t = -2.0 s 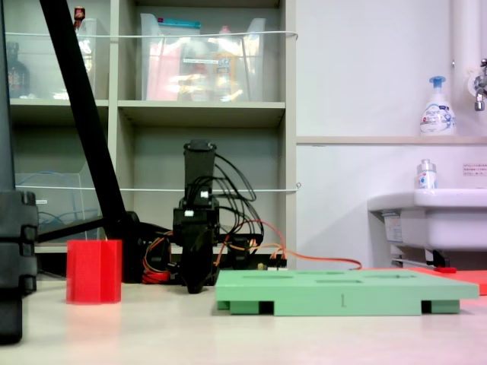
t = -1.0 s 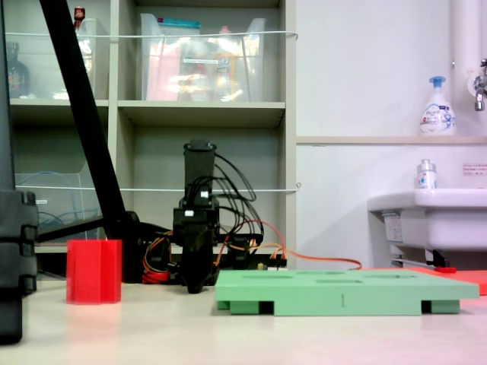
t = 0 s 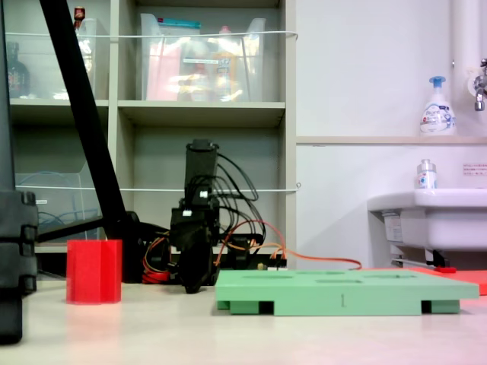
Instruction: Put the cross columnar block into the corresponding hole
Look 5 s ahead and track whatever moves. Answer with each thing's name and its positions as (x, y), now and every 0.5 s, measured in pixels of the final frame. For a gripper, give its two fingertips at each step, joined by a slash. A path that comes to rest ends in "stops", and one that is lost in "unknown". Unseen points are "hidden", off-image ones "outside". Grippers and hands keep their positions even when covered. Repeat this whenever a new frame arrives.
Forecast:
red cross-shaped block: (94, 271) (94, 271) (94, 271) (94, 271) (94, 271) (95, 271) (97, 269) (129, 238) (269, 183) (343, 207) (385, 233)
black robot gripper: (190, 291)/(193, 292) (136, 235)/(180, 266) (117, 183)/(174, 200) (62, 197)/(139, 246) (44, 228)/(131, 275) (44, 244)/(130, 281) (65, 253)/(130, 268) (106, 227)/(168, 234) (242, 178)/(300, 174) (311, 205)/(368, 194) (351, 233)/(407, 218)

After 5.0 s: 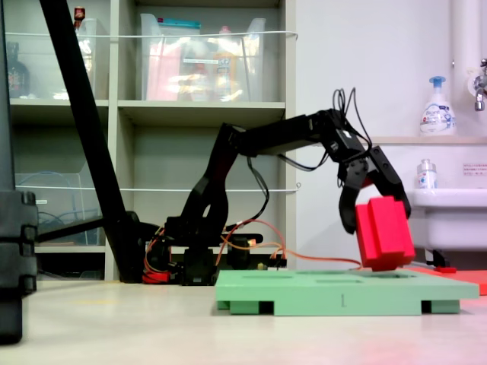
red cross-shaped block: (385, 233) (385, 243) (387, 249) (390, 248) (387, 247) (387, 247) (388, 247) (388, 244) (387, 243) (386, 243) (389, 248)
black robot gripper: (351, 233)/(407, 218) (352, 243)/(409, 229) (353, 252)/(411, 240) (357, 250)/(415, 236) (355, 251)/(412, 236) (355, 251)/(413, 236) (355, 251)/(414, 236) (355, 248)/(413, 232) (355, 245)/(413, 230) (353, 245)/(412, 231) (355, 251)/(413, 238)

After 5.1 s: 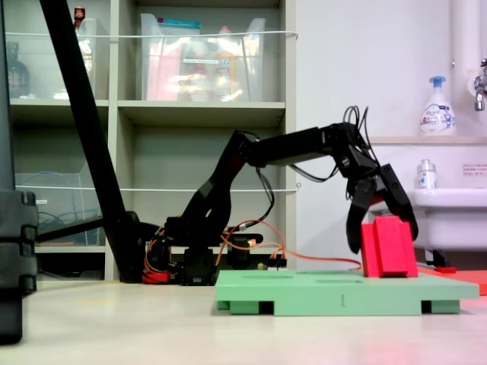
red cross-shaped block: (390, 249) (390, 248) (390, 244) (388, 245) (388, 244) (388, 244) (392, 245) (394, 246) (392, 251) (388, 258) (387, 262)
black robot gripper: (355, 252)/(414, 240) (356, 251)/(415, 238) (358, 247)/(417, 230) (356, 247)/(415, 232) (356, 243)/(415, 227) (356, 239)/(415, 223) (361, 238)/(420, 223) (363, 239)/(421, 223) (361, 244)/(420, 229) (359, 249)/(417, 236) (357, 254)/(417, 242)

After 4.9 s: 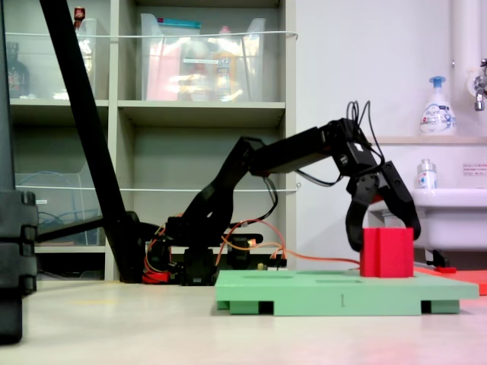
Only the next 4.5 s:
red cross-shaped block: (387, 260) (388, 271) stops
black robot gripper: (358, 251)/(416, 239) (355, 265)/(418, 255) (299, 167)/(386, 182) (268, 94)/(275, 69) (191, 87)/(168, 27) (163, 187)/(152, 150) (191, 292)/(193, 293) stops

